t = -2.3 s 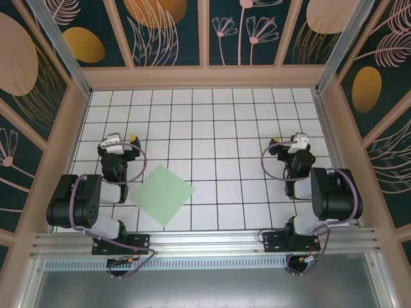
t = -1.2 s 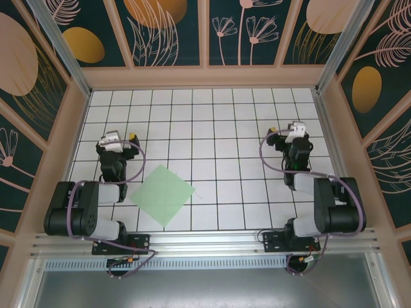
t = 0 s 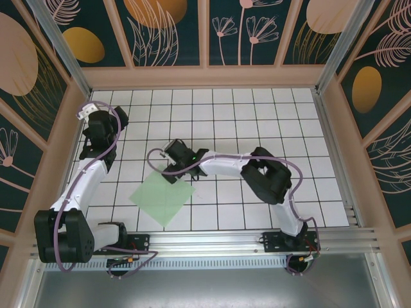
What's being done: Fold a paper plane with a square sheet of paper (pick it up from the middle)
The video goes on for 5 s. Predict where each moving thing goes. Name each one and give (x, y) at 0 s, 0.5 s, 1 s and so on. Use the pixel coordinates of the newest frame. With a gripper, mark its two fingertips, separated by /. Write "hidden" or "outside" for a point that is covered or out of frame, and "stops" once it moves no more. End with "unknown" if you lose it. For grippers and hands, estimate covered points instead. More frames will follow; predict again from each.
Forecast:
light green paper sheet: (162, 194) (181, 174) (197, 157) (199, 155) (205, 157) (220, 164) stops
robot's left gripper: (96, 125)/(115, 111) (97, 127)/(117, 113) (101, 127)/(120, 114) (104, 128)/(122, 115) (106, 130)/(124, 116) (109, 130)/(127, 117) (124, 144)/(140, 133) (125, 141)/(142, 130) stops
robot's right gripper: (169, 173)/(183, 158) (173, 171)/(187, 155) (211, 145)/(228, 136) (177, 146)/(195, 140) (185, 151)/(203, 147) (204, 162)/(222, 156) (209, 157)/(230, 157) stops

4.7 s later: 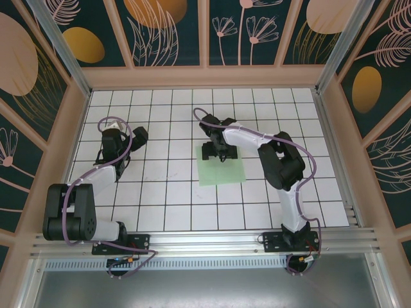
light green paper sheet: (220, 164) (220, 164) (219, 162) (206, 154) (214, 157) (219, 158) (221, 159) stops
robot's left gripper: (125, 141)/(142, 131) (126, 141)/(142, 131) (126, 141)/(142, 131) (133, 140)/(148, 130) (143, 139)/(156, 129) (148, 137)/(162, 128) (164, 141)/(175, 133) (185, 143)/(193, 138) (200, 145)/(206, 141) (210, 146)/(213, 144) (211, 147)/(213, 146)
robot's right gripper: (210, 158)/(229, 157) (211, 161)/(230, 160) (214, 159)/(222, 159) (203, 147)/(206, 148) (213, 151)/(220, 153) (221, 153)/(233, 155) (224, 154)/(233, 156) stops

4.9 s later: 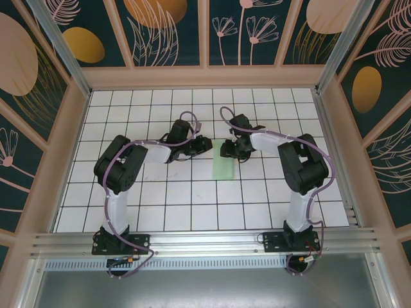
robot's right gripper: (224, 156)/(233, 158) (224, 156)/(233, 158) (224, 157)/(233, 158) (224, 157)/(233, 158) (224, 157)/(233, 158) (224, 157)/(233, 158) (224, 157)/(233, 158) (224, 157)/(233, 158) (222, 154)/(233, 156) (222, 148)/(228, 149) (222, 152)/(227, 154)

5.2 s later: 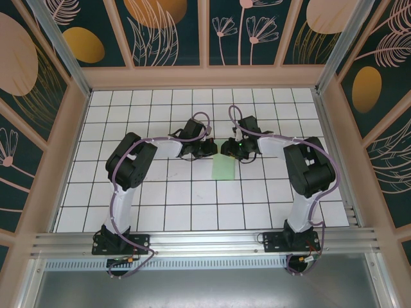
robot's right gripper: (222, 152)/(228, 154) (221, 150)/(225, 151) (223, 155)/(225, 156) (232, 151)/(234, 152) (226, 148)/(227, 149) (237, 141)/(238, 142) (230, 139)/(231, 140) (235, 133)/(236, 133) (225, 159)/(225, 159) (228, 170)/(228, 171) (232, 177)/(233, 177)

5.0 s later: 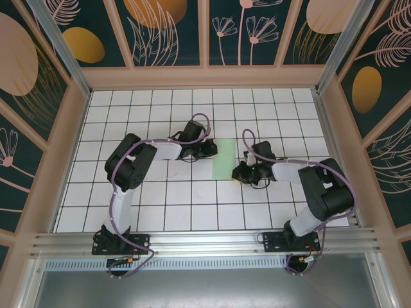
light green paper sheet: (224, 159) (224, 159) (222, 160) (216, 156) (208, 151) (206, 154) (205, 158) stops
robot's left gripper: (215, 152)/(215, 152) (215, 151)/(215, 151) (215, 151)/(215, 151) (199, 132)/(202, 131) (199, 150)/(199, 149) (206, 154)/(207, 154) (207, 166)/(207, 166) (210, 166)/(211, 165) stops
robot's right gripper: (232, 177)/(233, 177) (228, 160)/(229, 161) (230, 170)/(231, 171) (215, 165)/(216, 165) (209, 149)/(210, 150) (212, 148)/(213, 149) (211, 156)/(212, 156) (213, 155)/(213, 155) (213, 160)/(213, 160) (212, 159)/(212, 159) (215, 149)/(215, 149)

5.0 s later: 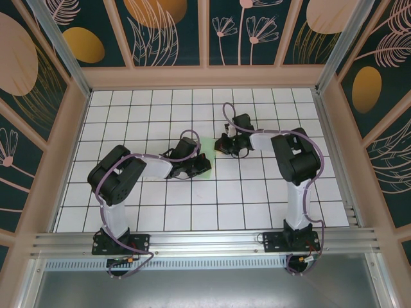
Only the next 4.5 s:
robot's left gripper: (210, 168)/(210, 168) (210, 168)/(210, 168) (210, 155)/(210, 155) (206, 148)/(206, 148) (204, 153)/(204, 153) (203, 153)/(203, 153) (203, 153)/(203, 152) (203, 153)/(204, 152) (200, 141)/(203, 140) (174, 144)/(182, 139)
robot's right gripper: (215, 149)/(215, 149) (218, 140)/(219, 140) (224, 144)/(224, 144) (210, 160)/(210, 160) (205, 162)/(205, 162) (208, 169)/(208, 169) (204, 173)/(204, 173) (207, 179)/(207, 179) (212, 158)/(212, 158) (208, 145)/(214, 146)

